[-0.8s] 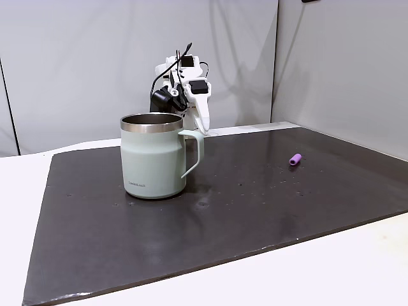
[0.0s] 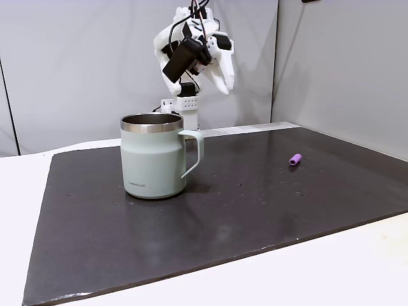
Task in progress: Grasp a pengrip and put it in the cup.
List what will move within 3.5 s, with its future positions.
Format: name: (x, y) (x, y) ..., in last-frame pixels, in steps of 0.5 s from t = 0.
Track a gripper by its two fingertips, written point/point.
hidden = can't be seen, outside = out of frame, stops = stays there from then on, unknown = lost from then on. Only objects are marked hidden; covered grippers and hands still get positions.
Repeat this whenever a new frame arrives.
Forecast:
purple pen grip: (295, 159) (295, 159) (295, 159) (295, 159) (294, 159) (287, 147) (259, 90) (186, 49)
white robot gripper: (230, 90)/(227, 94) (275, 94)/(254, 98) (306, 129)/(273, 128) (311, 149)/(282, 146) (311, 165)/(288, 160) (293, 149)/(283, 148) (266, 92)/(259, 90) (195, 52)/(188, 50)

